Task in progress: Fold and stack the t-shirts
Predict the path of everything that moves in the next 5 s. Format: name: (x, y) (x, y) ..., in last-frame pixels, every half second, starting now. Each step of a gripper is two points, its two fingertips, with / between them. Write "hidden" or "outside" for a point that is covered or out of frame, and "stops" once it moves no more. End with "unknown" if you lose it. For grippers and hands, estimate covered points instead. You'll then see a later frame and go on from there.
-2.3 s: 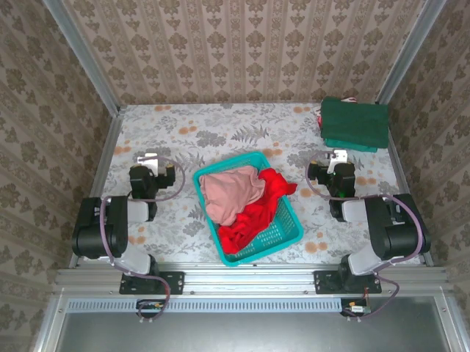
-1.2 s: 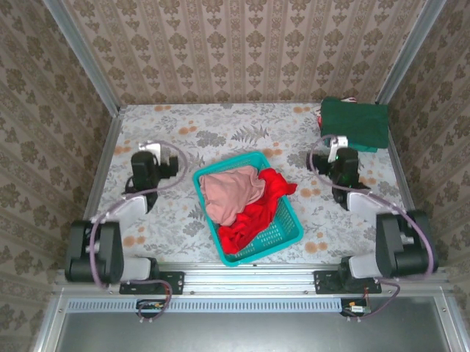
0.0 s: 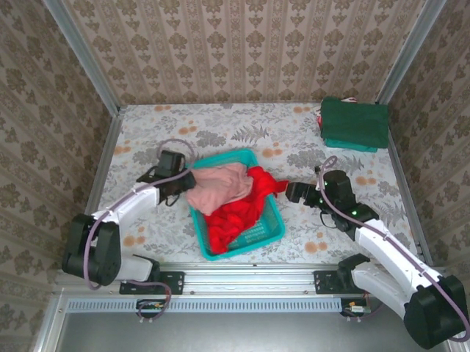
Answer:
teal plastic basket: (235, 204) (204, 175) (185, 157) (185, 157) (179, 153) (166, 141) (154, 136) (145, 138) (136, 140) (128, 138) (125, 136)
red t-shirt with bear print: (240, 208) (210, 178) (192, 161) (192, 161) (187, 156) (173, 143) (160, 138) (150, 141) (139, 143) (133, 144) (131, 143)
pink t-shirt: (217, 187) (188, 162) (171, 147) (171, 147) (165, 143) (153, 131) (144, 126) (138, 126) (132, 127) (123, 126) (119, 126)
robot's left gripper: (187, 182)/(191, 180) (149, 154)/(153, 151) (129, 140)/(154, 130) (209, 168)/(225, 185) (200, 181)/(206, 189) (169, 168)/(176, 177) (168, 139)/(193, 152) (222, 150)/(241, 151) (181, 153)/(198, 149) (174, 139)/(190, 134) (174, 153)/(192, 149)
robot's right gripper: (289, 187)/(311, 190) (284, 189)/(306, 192) (283, 190)/(305, 193) (285, 190)/(307, 192) (288, 191)/(311, 193) (288, 192)/(311, 193) (288, 190)/(312, 191) (291, 194)/(314, 194) stops

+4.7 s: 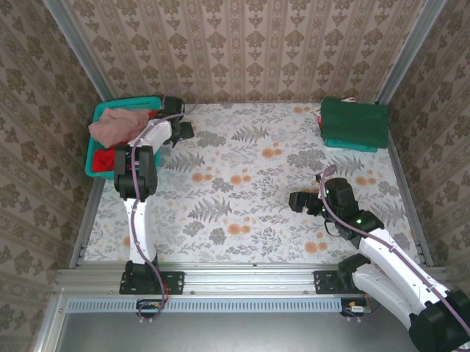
teal plastic basket: (125, 136) (125, 136) (125, 136) (124, 127) stops
red t-shirt with bear print: (131, 143) (131, 143) (133, 142) (133, 133) (133, 130) (133, 130) (133, 130) (135, 121) (204, 109) (236, 201) (234, 201)
pink t-shirt: (119, 126) (119, 126) (119, 126) (119, 117) (119, 114) (119, 114) (119, 114) hidden (126, 121) stops
robot's left gripper: (171, 138)/(187, 134) (174, 155)/(195, 150) (129, 207)/(147, 189) (119, 180)/(134, 163) (127, 154)/(151, 141) (130, 125)/(143, 117) (144, 127)/(151, 123) (134, 96)/(135, 96) (175, 46)/(175, 46) (176, 138)/(193, 133) (217, 193)/(235, 201)
robot's right gripper: (292, 196)/(316, 197) (292, 196)/(316, 197) (292, 197)/(315, 198) (292, 197)/(315, 198) (291, 198)/(314, 199) (288, 197)/(311, 198) (289, 198)/(311, 200) (291, 195)/(314, 197) (286, 174)/(307, 175) (284, 182)/(303, 184) (287, 203)/(301, 204)

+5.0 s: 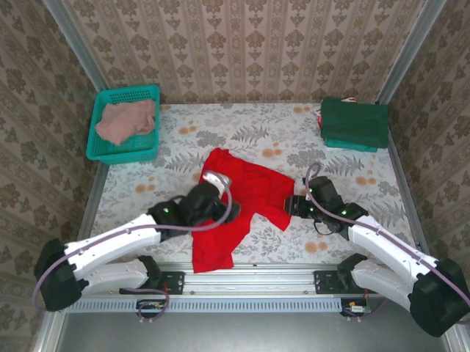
red t-shirt with bear print: (234, 201) (234, 201) (234, 201) (227, 198) (221, 192) (224, 176) (233, 160) (238, 155) (243, 165) stops
robot's left gripper: (217, 195)/(235, 203) (235, 229)/(246, 238) (235, 219)/(235, 219) (177, 181)/(177, 181) (157, 180)/(157, 180) (143, 126)/(143, 126) (148, 80)/(148, 80) (161, 155)/(165, 153) (163, 177)/(183, 170) (190, 227)/(206, 226) (199, 215)/(199, 215)
robot's right gripper: (287, 203)/(300, 204) (279, 225)/(293, 225) (291, 219)/(292, 219) (276, 215)/(293, 215) (288, 215)/(289, 215) (324, 143)/(325, 144) (330, 112)/(330, 112) (331, 160)/(331, 160) (328, 176)/(333, 177) (305, 186)/(317, 188) (286, 199)/(299, 200)

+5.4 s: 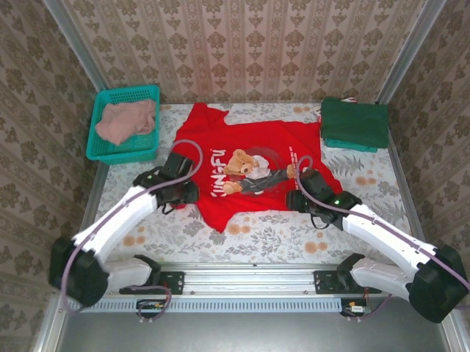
red t-shirt with bear print: (243, 166) (243, 166) (243, 167) (243, 168) (243, 170) (242, 172) (241, 173) (237, 166) (234, 162) stops
robot's left gripper: (188, 195)/(195, 195) (175, 207)/(193, 204) (195, 225)/(202, 224) (201, 216)/(201, 216) (199, 230)/(199, 230) (186, 214)/(202, 209) (194, 174)/(205, 170) (194, 144)/(204, 140) (182, 149)/(204, 145) (207, 220)/(226, 224) (207, 222)/(217, 224)
robot's right gripper: (290, 198)/(304, 199) (255, 215)/(268, 210) (289, 192)/(305, 193) (292, 196)/(308, 197) (292, 196)/(308, 197) (290, 202)/(307, 202) (286, 183)/(302, 184) (278, 166)/(293, 167) (287, 169)/(305, 171) (302, 205)/(320, 206) (302, 198)/(320, 200)

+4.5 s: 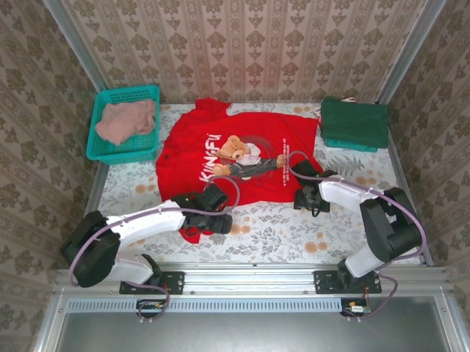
robot's left gripper: (207, 221)/(226, 224) (207, 222)/(217, 224) (213, 223)/(213, 223) (212, 218)/(212, 218) (210, 231)/(210, 231) (207, 228)/(207, 228) (209, 231)/(209, 231) stops
robot's right gripper: (302, 205)/(320, 206) (302, 198)/(320, 200) (308, 193)/(311, 193) (313, 182)/(319, 183) (304, 197)/(317, 197) (308, 188)/(308, 188) (299, 157)/(314, 156) (298, 192)/(310, 192) (289, 186)/(306, 187) (298, 184)/(299, 184) (324, 182)/(325, 182)

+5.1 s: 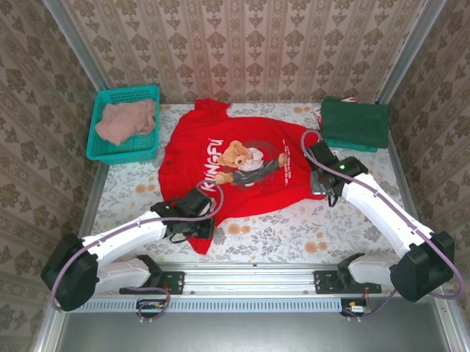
red t-shirt with bear print: (234, 168) (238, 172) (239, 174) (240, 177) (240, 181) stops
robot's left gripper: (211, 231)/(211, 231) (210, 239)/(211, 239) (191, 197)/(215, 196) (182, 200)/(202, 195) (173, 209)/(196, 202) (181, 110)/(203, 104) (189, 114)/(203, 108) (194, 116)/(194, 116) (191, 119)/(192, 119) (187, 107)/(201, 104) (194, 119)/(200, 117)
robot's right gripper: (327, 184)/(328, 184) (306, 184)/(326, 184) (291, 190)/(308, 190) (294, 202)/(311, 204) (294, 177)/(313, 179) (303, 144)/(319, 147) (302, 138)/(316, 141) (307, 141)/(309, 141) (307, 134)/(308, 134) (307, 135)/(307, 136) (305, 140)/(306, 140)

